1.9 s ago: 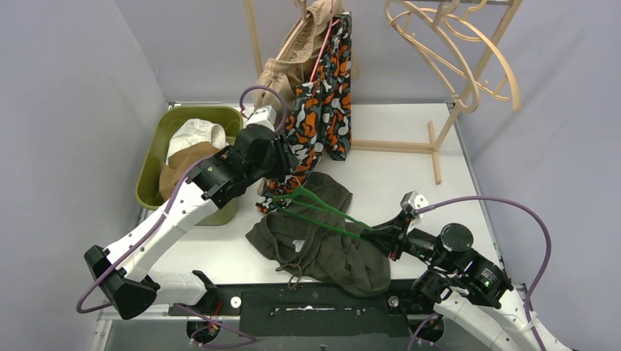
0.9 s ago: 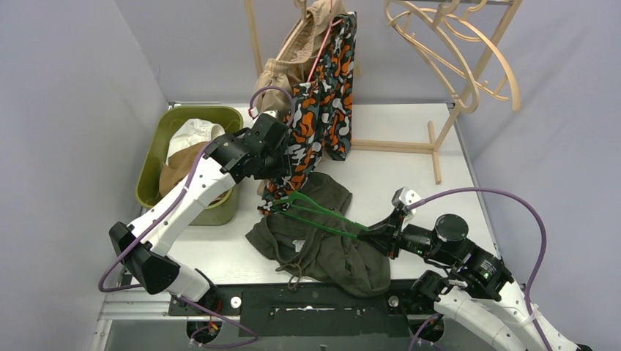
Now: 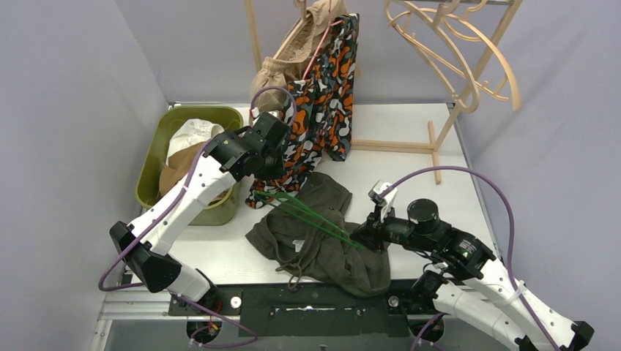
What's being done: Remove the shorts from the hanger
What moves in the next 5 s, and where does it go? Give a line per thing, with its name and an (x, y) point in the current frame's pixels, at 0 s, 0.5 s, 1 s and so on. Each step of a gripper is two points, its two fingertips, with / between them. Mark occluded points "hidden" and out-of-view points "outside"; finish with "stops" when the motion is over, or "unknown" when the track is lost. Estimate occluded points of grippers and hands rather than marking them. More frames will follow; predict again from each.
green plastic hanger: (305, 216) (293, 211) (291, 213) (293, 219) (297, 221) (317, 207) (354, 173) (386, 134) (383, 85) (388, 56) (397, 34)
robot's left gripper: (278, 174)/(279, 174) (277, 179)/(278, 179) (270, 180)/(278, 179) (267, 176)/(275, 175) (260, 176)/(271, 174) (234, 168)/(255, 161) (236, 173)/(260, 165) (251, 197)/(275, 191) (256, 207)/(279, 201) (255, 209)/(279, 204) (252, 210)/(276, 205)
robot's right gripper: (351, 234)/(352, 232) (332, 246)/(341, 233) (334, 246)/(335, 246) (336, 250)/(336, 250) (337, 251)/(337, 250) (359, 247)/(360, 247) (413, 225)/(413, 225) (399, 183)/(399, 182) (398, 126)/(399, 126) (396, 111)/(397, 111) (400, 84)/(401, 84)

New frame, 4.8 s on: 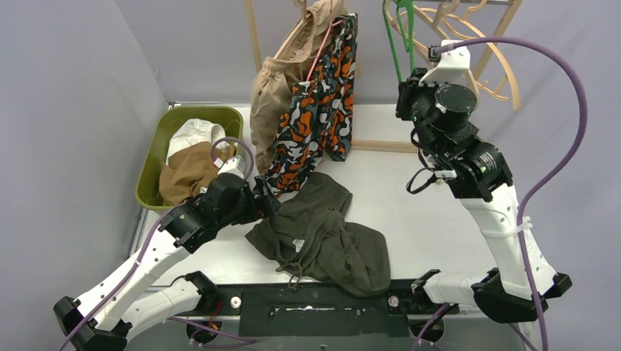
green plastic hanger: (401, 29) (391, 45) (389, 47) (388, 49) (388, 52) stops
olive green shorts: (322, 238) (322, 238) (322, 238) (324, 238) (325, 238) (326, 238) (327, 240) (328, 242) (330, 242) stops
robot's left gripper: (255, 209)/(279, 204) (251, 211)/(276, 206) (258, 217)/(282, 213) (257, 229)/(281, 224) (259, 245)/(283, 240) (278, 268)/(298, 260) (292, 250)/(304, 233) (289, 250)/(302, 235) (297, 242)/(297, 242) (305, 233)/(305, 233) (314, 254)/(331, 262)
robot's right gripper: (403, 83)/(404, 83) (394, 96)/(395, 96) (388, 122)/(417, 120) (359, 204)/(380, 203) (328, 216)/(345, 216) (332, 226)/(333, 226) (317, 268)/(318, 268) (310, 292)/(310, 291) (313, 270)/(318, 264) (350, 238)/(372, 242) (347, 240)/(362, 248)

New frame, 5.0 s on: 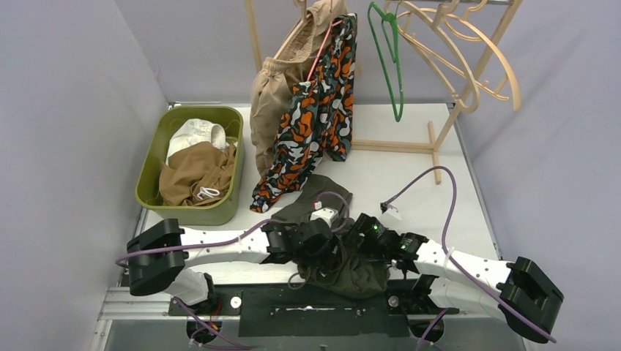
olive green shorts: (332, 239) (335, 238) (340, 236) (326, 229) (324, 228) (314, 221) (301, 213) (287, 204) (261, 188) (247, 181) (229, 173)
robot's left gripper: (315, 254)/(333, 263) (324, 254)/(343, 262) (330, 251)/(331, 251) (301, 230)/(302, 231) (304, 240)/(325, 253) (321, 244)/(326, 246) (298, 241)/(300, 241) (260, 204)/(262, 203) (221, 177)/(224, 176) (194, 171)/(197, 170) (179, 162)/(182, 161)
robot's right gripper: (346, 239)/(360, 247) (346, 235)/(360, 242) (372, 222)/(388, 235) (380, 223)/(398, 237) stops

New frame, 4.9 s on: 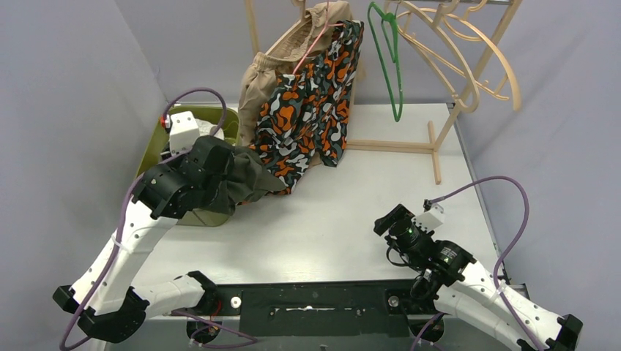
olive green shorts: (236, 177) (189, 149) (183, 128) (188, 139) (193, 149) stops
robot's left gripper: (182, 167)/(185, 166) (146, 138)/(149, 137) (162, 109)/(164, 109) (193, 165)/(195, 165) (163, 127)/(184, 120) (199, 166)/(210, 163) (171, 137)/(191, 129) (180, 182)/(201, 172) (188, 193)/(208, 183) stops
robot's right gripper: (378, 222)/(395, 235) (380, 223)/(397, 236) (381, 224)/(398, 237) (385, 226)/(401, 239) (385, 226)/(402, 240) (383, 227)/(401, 241) (377, 216)/(397, 231) (371, 212)/(387, 225) (334, 213)/(359, 218) (312, 182)/(344, 184) (303, 121)/(336, 125)

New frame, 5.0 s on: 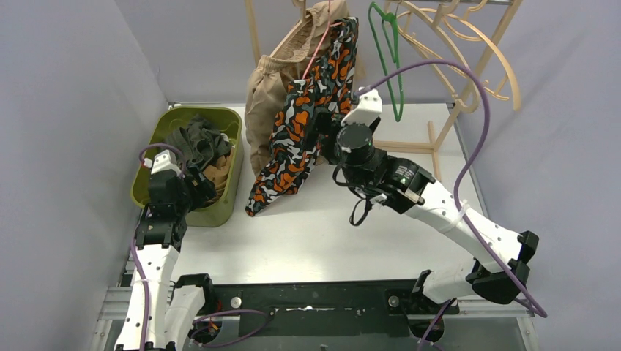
orange camouflage shorts: (307, 117) (313, 122) (323, 129) (328, 131) (333, 121) (347, 117) (347, 150) (347, 172) (344, 192) (334, 206) (334, 206)
pink wire hanger: (317, 56) (323, 57) (331, 58) (337, 57) (347, 48) (362, 53) (355, 99) (350, 158) (345, 171) (325, 206) (323, 206)
beige shorts: (288, 83) (289, 88) (291, 95) (292, 99) (294, 99) (297, 99) (298, 98) (297, 97) (296, 95) stops
robot's left gripper: (191, 193)/(211, 183) (193, 193)/(213, 183) (195, 193)/(215, 184) (196, 193)/(216, 183) (196, 193)/(216, 183) (197, 192)/(216, 183) (197, 192)/(216, 183) (197, 192)/(217, 183) (203, 192)/(223, 184) (206, 183)/(224, 175) (246, 196)/(262, 195)
robot's right gripper: (306, 127)/(339, 130) (277, 98)/(311, 101) (327, 97)/(353, 100) (334, 94)/(344, 94) (350, 90)/(352, 90) (362, 87)/(364, 87) (360, 144)/(362, 144) (364, 209)/(365, 208) (379, 210)/(380, 209) (357, 243)/(358, 242) (353, 238)/(354, 237)

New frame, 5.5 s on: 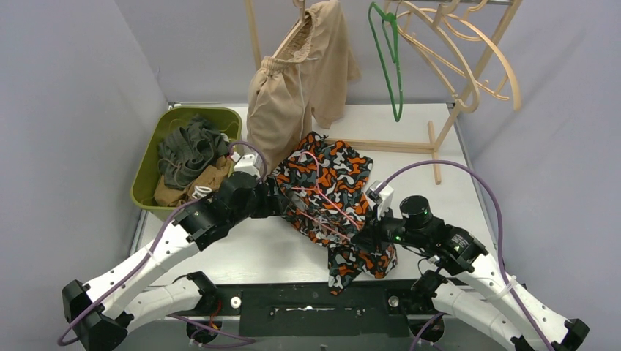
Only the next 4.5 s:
pink wire hanger: (321, 206) (316, 207) (313, 208) (311, 210) (315, 203) (312, 198) (308, 196) (304, 196) stops
robot's left gripper: (269, 200)/(286, 199) (270, 195)/(277, 194) (260, 198)/(260, 198) (244, 200)/(244, 200) (248, 202)/(248, 202) (265, 214)/(275, 210) (294, 227)/(304, 220) (298, 223)/(305, 214) (303, 221)/(307, 213) (308, 204)/(308, 204)
robot's right gripper: (352, 238)/(353, 237) (349, 240)/(350, 239) (353, 243)/(354, 242) (354, 245)/(355, 244) (357, 243)/(358, 242) (350, 235)/(351, 234) (339, 231)/(341, 230) (338, 230)/(339, 229) (333, 235)/(334, 234) (334, 239)/(340, 235)

